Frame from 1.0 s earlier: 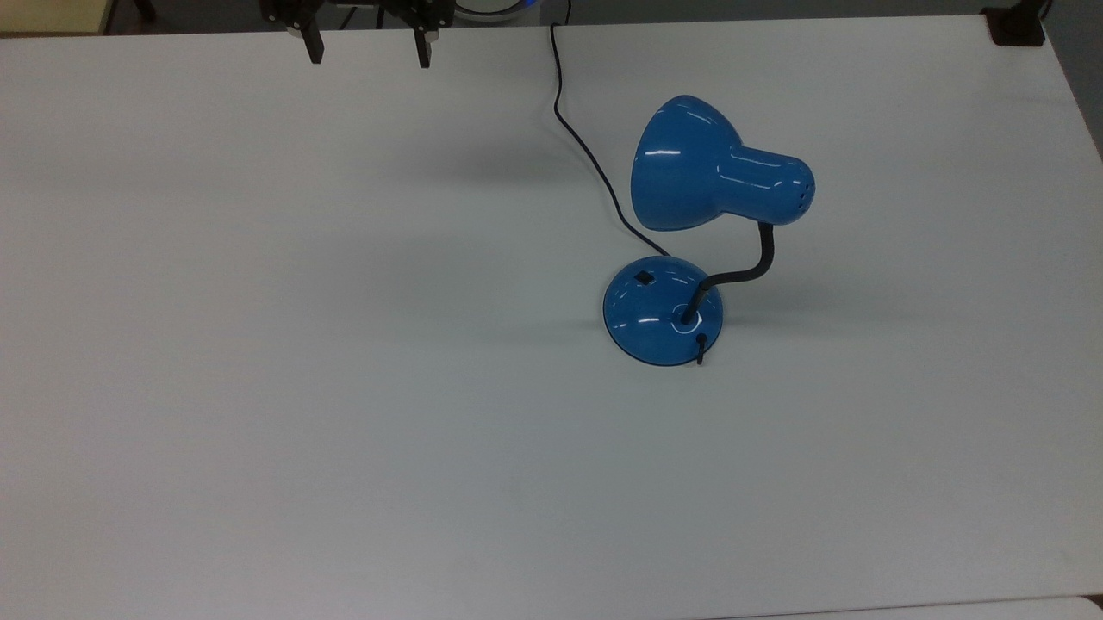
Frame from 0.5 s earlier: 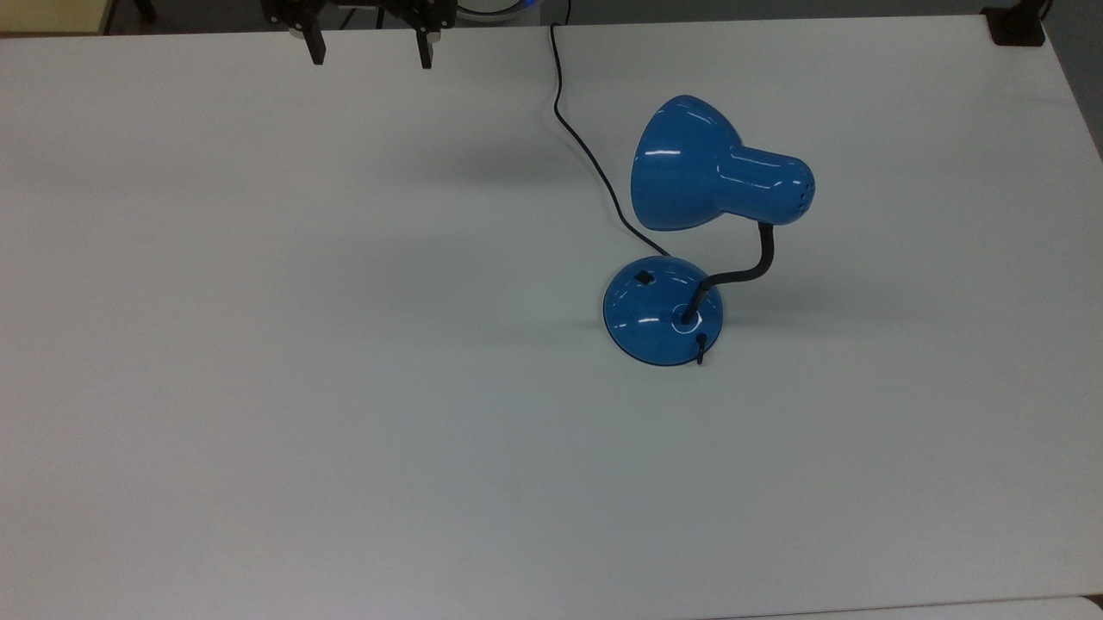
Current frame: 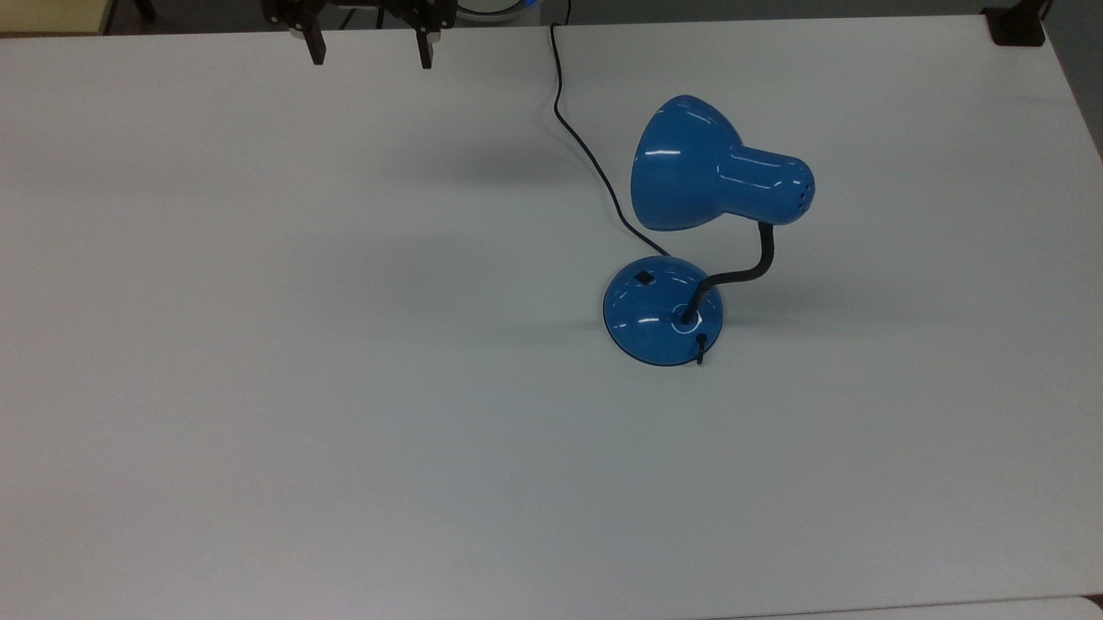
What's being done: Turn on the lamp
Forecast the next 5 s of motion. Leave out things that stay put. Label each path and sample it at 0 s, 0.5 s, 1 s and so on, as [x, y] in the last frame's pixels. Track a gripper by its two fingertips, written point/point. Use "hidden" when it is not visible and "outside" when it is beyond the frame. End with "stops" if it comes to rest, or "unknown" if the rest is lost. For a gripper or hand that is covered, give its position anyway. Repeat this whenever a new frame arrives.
robot gripper: [319, 64]/[427, 67] [319, 66]/[427, 65] [370, 85]/[465, 67] [452, 127]/[511, 109] [547, 192]/[559, 189] [599, 247]/[606, 247] [621, 276]/[628, 276] [630, 282]/[636, 282] [634, 284]/[641, 284] stops

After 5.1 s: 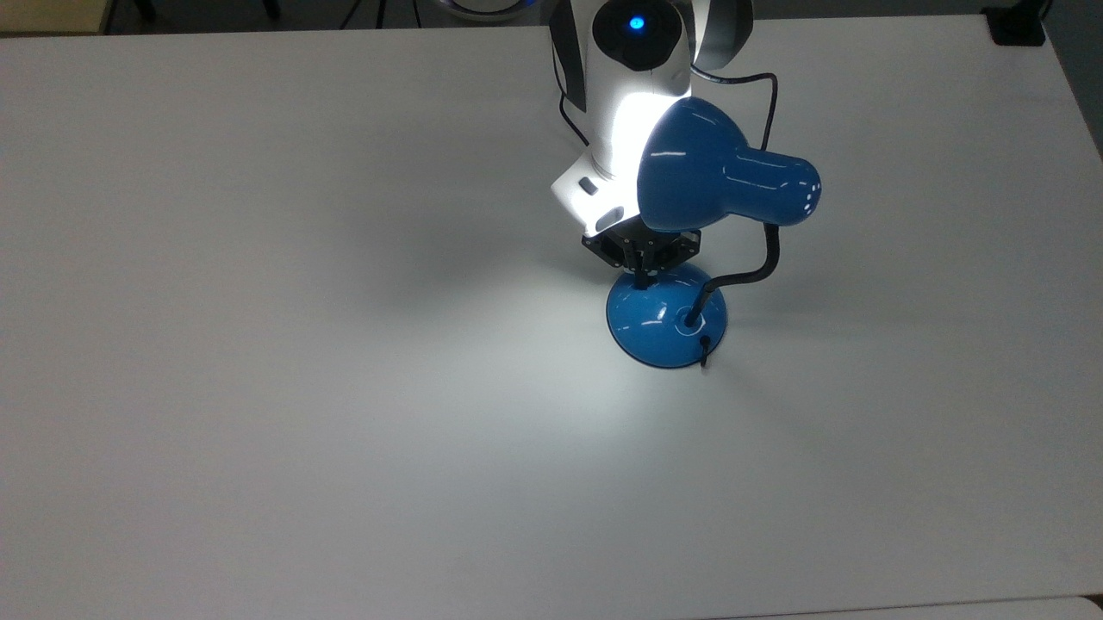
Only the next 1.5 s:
robot gripper: [638, 288]/[645, 288] [581, 216]/[594, 216] [462, 112]/[518, 112] [360, 69]/[465, 72]

